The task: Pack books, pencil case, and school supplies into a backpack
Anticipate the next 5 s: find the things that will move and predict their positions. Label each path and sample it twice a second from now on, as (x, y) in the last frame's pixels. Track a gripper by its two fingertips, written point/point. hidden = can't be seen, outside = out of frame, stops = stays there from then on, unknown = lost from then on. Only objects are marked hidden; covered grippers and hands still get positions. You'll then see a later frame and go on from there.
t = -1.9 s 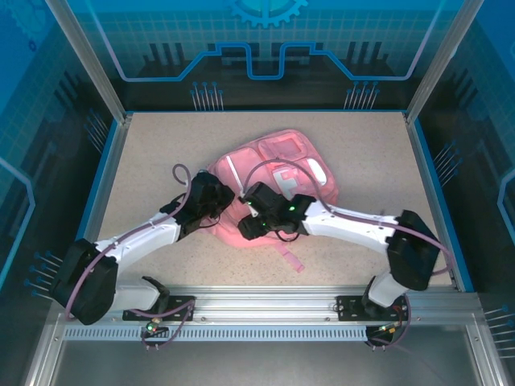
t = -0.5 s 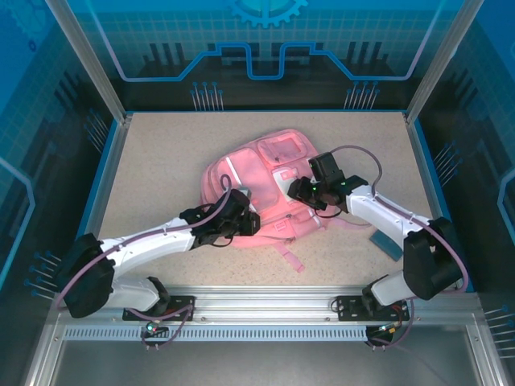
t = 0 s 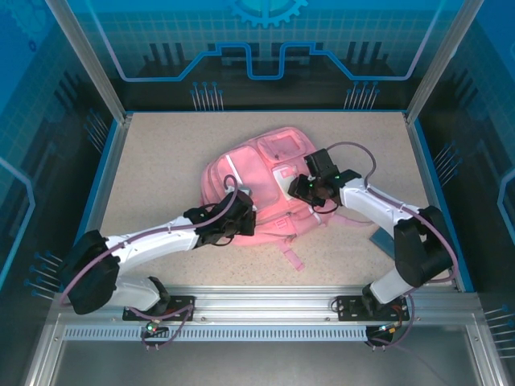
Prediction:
pink backpack: (268, 187) (267, 183) (271, 186) (274, 188) (277, 186) (276, 179) (281, 189) (274, 184) (266, 179) (259, 174) (259, 174)
robot's left gripper: (251, 216)/(251, 216) (244, 210)/(244, 210) (277, 216)/(277, 216) (283, 217)/(283, 217) (243, 201)/(243, 201) (248, 200)/(249, 200) (284, 219)/(284, 219) (281, 219)/(281, 219) (254, 204)/(254, 204) (226, 193)/(238, 194) (206, 187)/(234, 188)
robot's right gripper: (297, 189)/(305, 193) (298, 178)/(310, 182) (302, 188)/(317, 198) (298, 197)/(299, 198) (307, 190)/(307, 190) (306, 170)/(321, 175) (318, 192)/(332, 203) (315, 199)/(317, 201) (307, 188)/(308, 189) (288, 179)/(300, 184) (356, 197)/(379, 209)

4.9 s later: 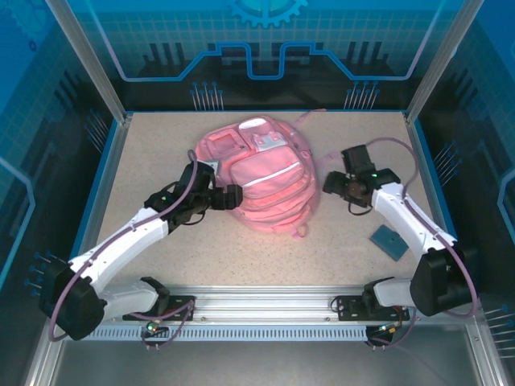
teal wallet: (389, 243) (389, 243) (380, 238) (356, 232) (340, 229) (333, 231) (323, 231) (322, 230) (321, 229) (327, 226) (318, 203)
robot's left gripper: (209, 188)/(236, 189) (204, 186)/(232, 186) (204, 186)/(232, 186) (204, 187)/(233, 186) (207, 190)/(234, 190) (209, 190)/(236, 189) (214, 191)/(240, 189) (217, 192)/(243, 190) (219, 194)/(244, 192) (229, 197)/(253, 195) (252, 195)/(272, 193)
robot's right gripper: (335, 184)/(359, 194) (383, 216)/(404, 236) (374, 218)/(392, 238) (332, 207)/(353, 223) (333, 202)/(358, 214) (326, 220)/(350, 233) (323, 228)/(342, 236) (333, 221)/(344, 227) (336, 223)/(339, 225) (341, 216)/(341, 217) (332, 190)/(332, 190)

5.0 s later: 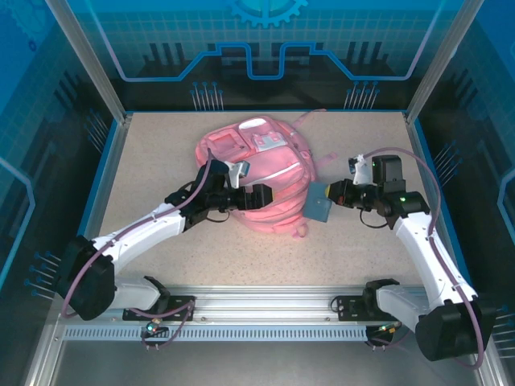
teal wallet: (318, 202) (291, 191) (287, 186) (286, 179) (285, 176) (314, 181) (335, 187) (333, 191) (320, 189) (288, 171) hidden
robot's left gripper: (253, 194)/(273, 193) (278, 192)/(291, 188) (283, 182)/(284, 182) (280, 176)/(281, 176) (279, 174)/(281, 172) (244, 174)/(265, 177) (269, 181)/(282, 190) (278, 180)/(282, 183) (274, 164)/(274, 164) (274, 158)/(274, 158) (269, 150)/(269, 150)
robot's right gripper: (330, 189)/(331, 189) (303, 177)/(303, 177) (298, 170)/(305, 177) (294, 171)/(303, 180) (288, 171)/(289, 172) (328, 177)/(330, 179) (341, 183)/(343, 185) (339, 187)/(342, 188) (325, 190)/(326, 192) (293, 170)/(295, 172) (274, 156)/(279, 165)

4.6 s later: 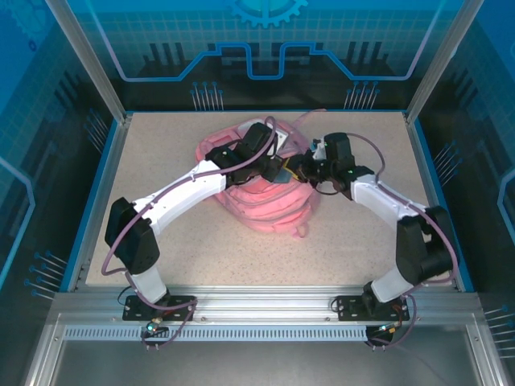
robot's left gripper: (273, 157)/(273, 157) (270, 150)/(270, 151) (269, 152)/(269, 152) (250, 157)/(266, 160) (226, 189)/(242, 192) (232, 191)/(241, 195) (237, 194)/(238, 194) (241, 198)/(241, 198) (249, 199)/(257, 200) (207, 195)/(227, 189) (212, 197)/(229, 188)
robot's right gripper: (287, 163)/(289, 165) (276, 158)/(282, 167) (271, 162)/(273, 166) (294, 182)/(307, 195) (295, 191)/(316, 200) (282, 200)/(302, 206) (270, 209)/(287, 213) (263, 209)/(273, 211) (271, 203)/(281, 204) (248, 197)/(264, 193) (250, 205)/(257, 203)

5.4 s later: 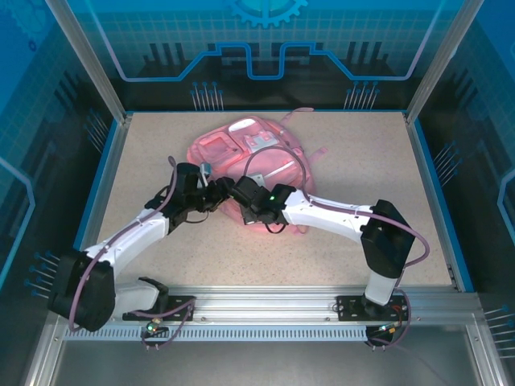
pink backpack: (252, 172) (253, 175) (254, 178) (253, 181) (249, 183) (249, 183) (250, 183) (253, 180) stops
robot's left gripper: (226, 192)/(237, 185) (239, 185)/(239, 184) (231, 186)/(231, 185) (202, 180)/(211, 173) (194, 193)/(205, 183) (206, 188)/(207, 188) (207, 189)/(207, 189) (202, 190)/(215, 180) (158, 172)/(184, 158) (144, 184)/(173, 176) (160, 184)/(188, 181)
robot's right gripper: (257, 203)/(258, 203) (270, 199)/(271, 198) (300, 181)/(300, 181) (263, 210)/(263, 210) (232, 210)/(232, 210) (235, 210)/(235, 210) (265, 202)/(266, 202) (286, 183)/(287, 183) (336, 156)/(370, 162) (369, 178)/(400, 187) (349, 177)/(379, 181)

